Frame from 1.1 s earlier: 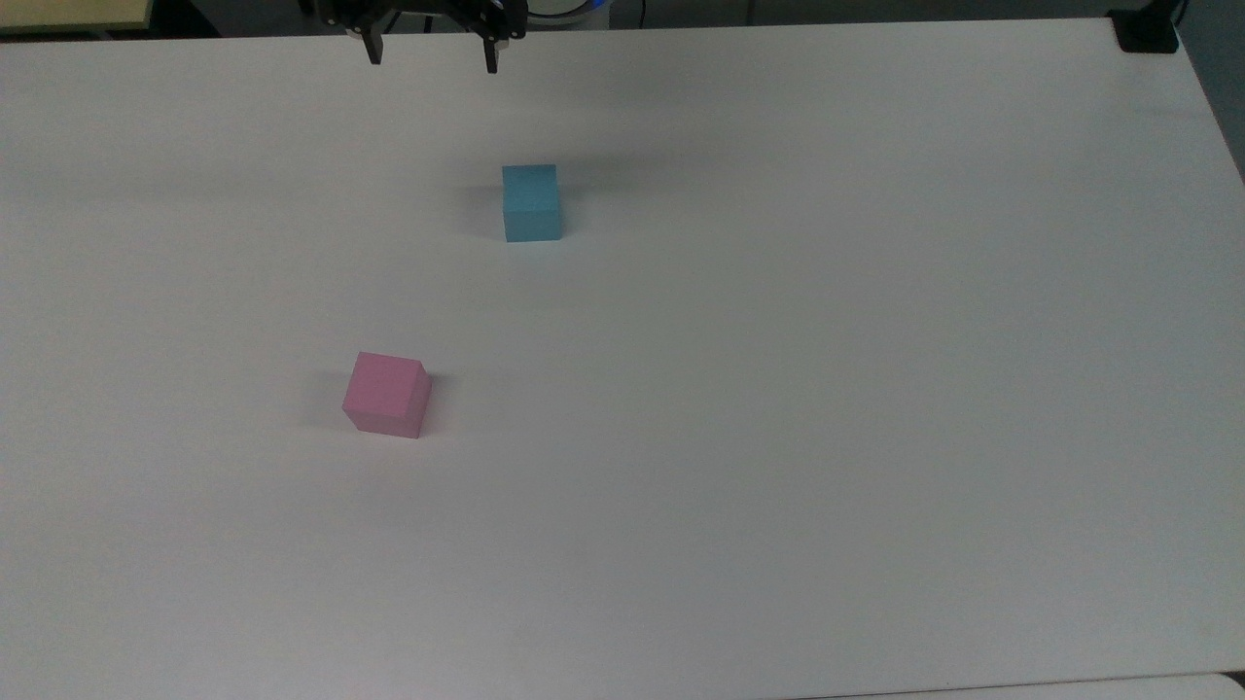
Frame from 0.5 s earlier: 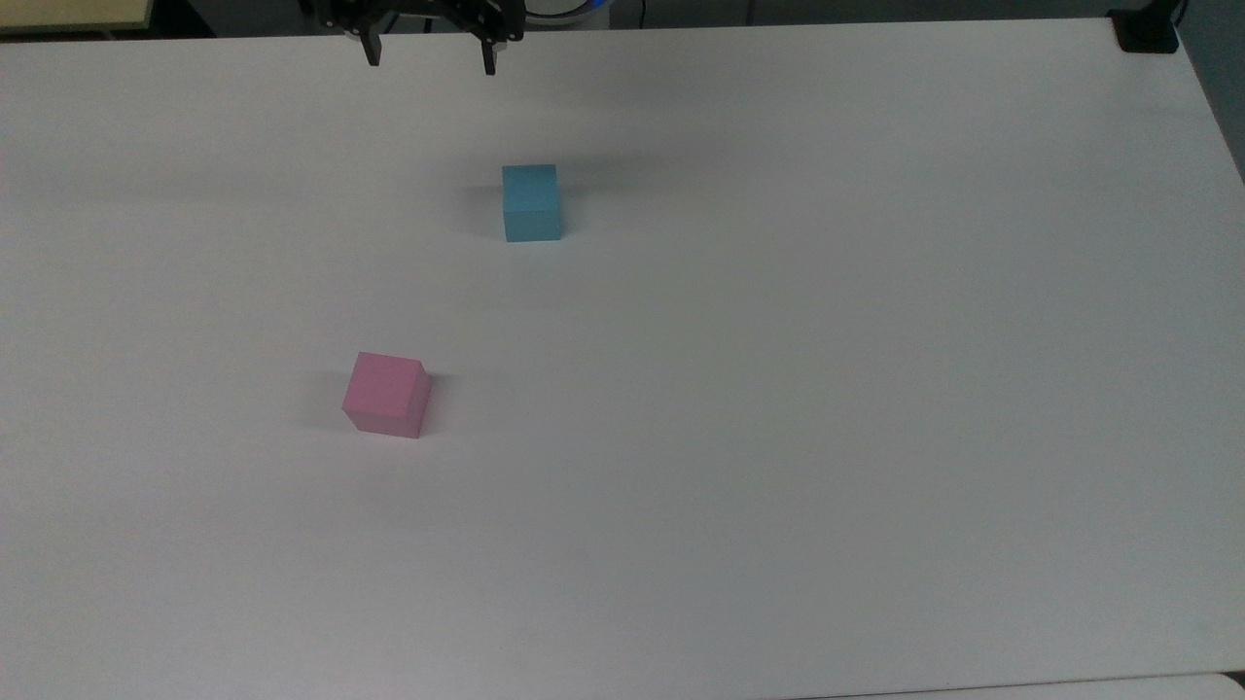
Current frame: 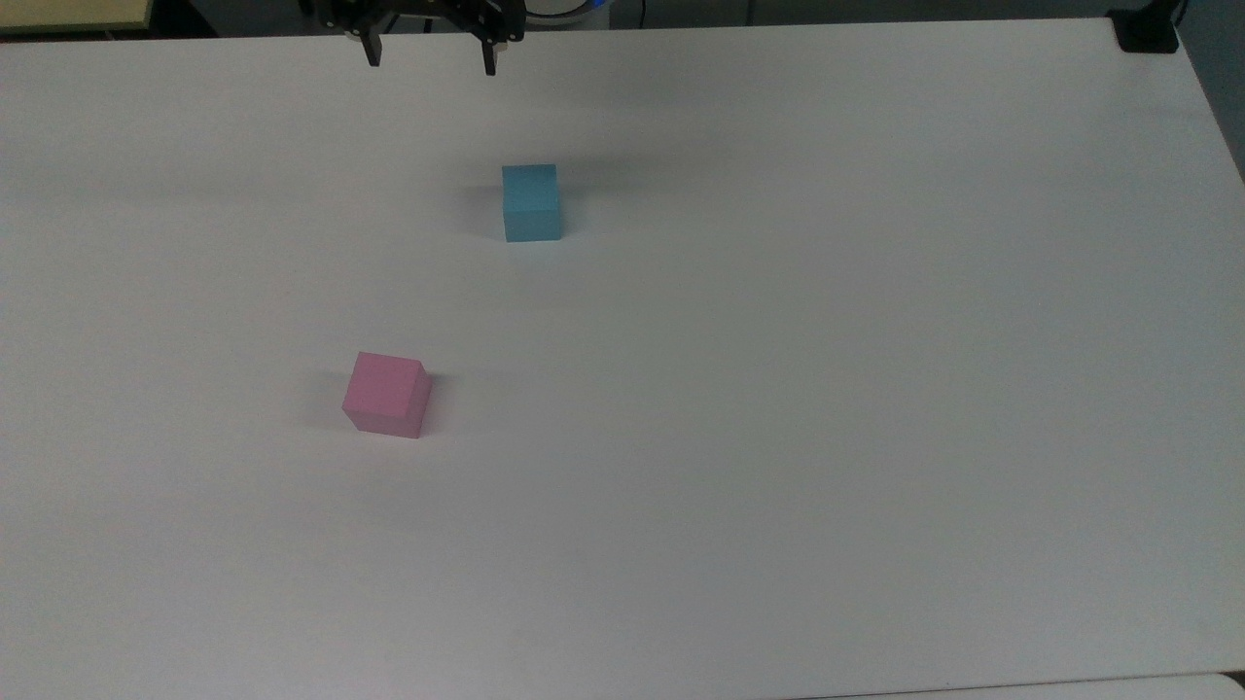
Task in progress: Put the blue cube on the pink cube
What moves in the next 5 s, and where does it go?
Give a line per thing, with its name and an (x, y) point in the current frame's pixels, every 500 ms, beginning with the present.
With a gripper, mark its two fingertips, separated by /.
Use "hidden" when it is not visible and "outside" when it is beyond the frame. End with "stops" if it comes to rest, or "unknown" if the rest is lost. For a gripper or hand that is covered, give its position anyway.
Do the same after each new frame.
blue cube: (531, 202) (531, 202) (531, 202) (531, 202) (532, 203) (525, 201) (450, 208) (385, 282) (369, 340) (372, 354) (375, 367)
gripper: (381, 58)/(486, 65) (414, 75)/(515, 78) (474, 154)/(562, 151) (483, 182)/(563, 177) (499, 207)/(571, 202) (504, 206)/(553, 202) (422, 184)/(481, 183) (348, 287)/(407, 291) (339, 337)/(398, 342) (347, 360)/(405, 365) (334, 356)/(422, 364)

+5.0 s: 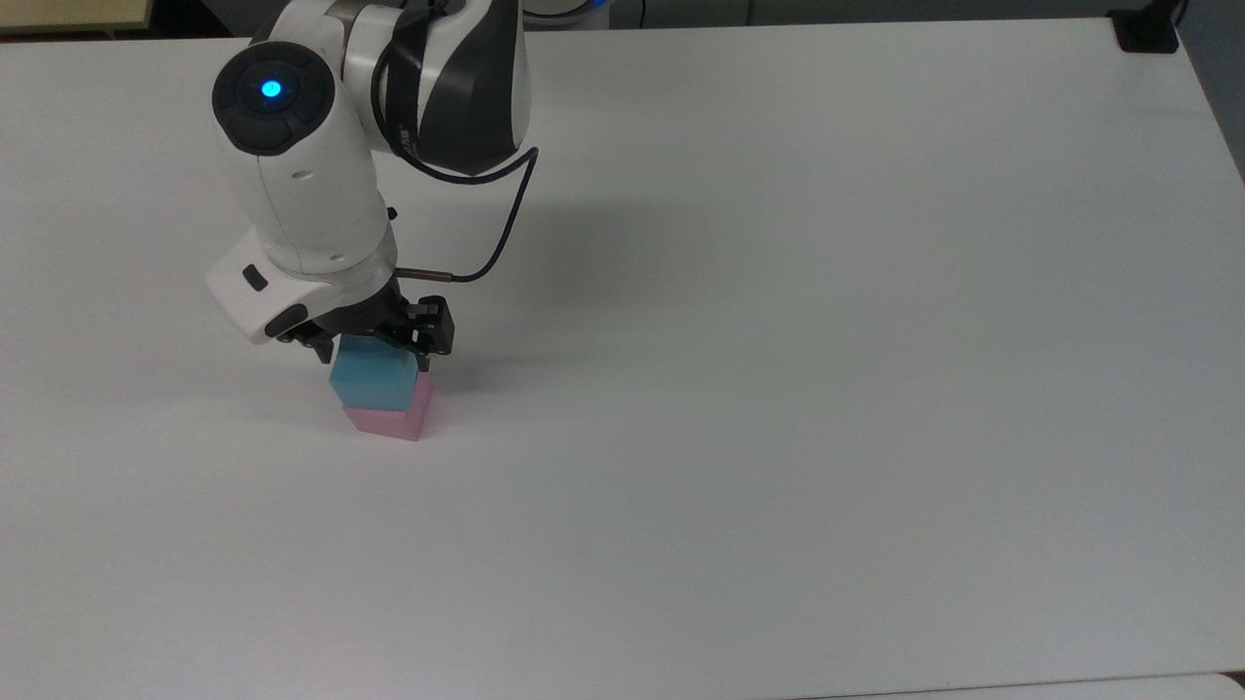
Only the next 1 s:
gripper: (335, 357)/(420, 364) (299, 271)/(403, 283) (363, 16)/(471, 20)

